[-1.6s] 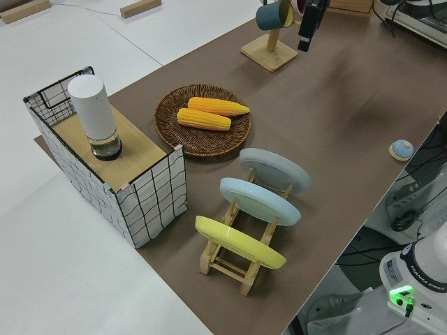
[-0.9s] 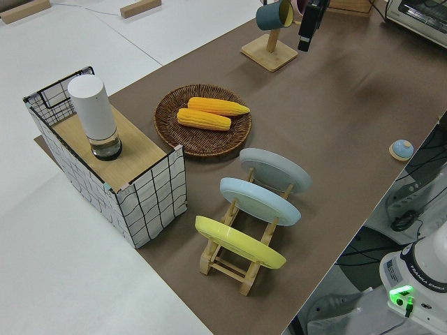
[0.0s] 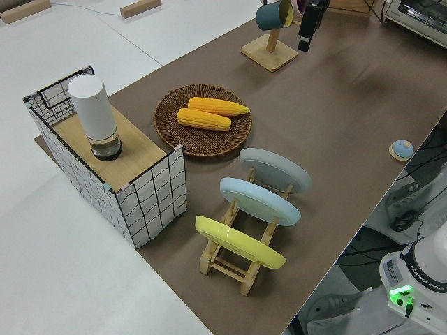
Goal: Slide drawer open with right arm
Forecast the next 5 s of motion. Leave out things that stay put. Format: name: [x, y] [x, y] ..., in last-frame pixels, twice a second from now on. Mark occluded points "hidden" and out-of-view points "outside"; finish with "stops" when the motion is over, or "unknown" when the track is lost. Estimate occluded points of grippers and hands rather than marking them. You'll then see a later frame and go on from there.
wooden drawer: hidden hidden hidden hidden hidden [351, 3] [354, 3] [359, 4] [364, 4] stops

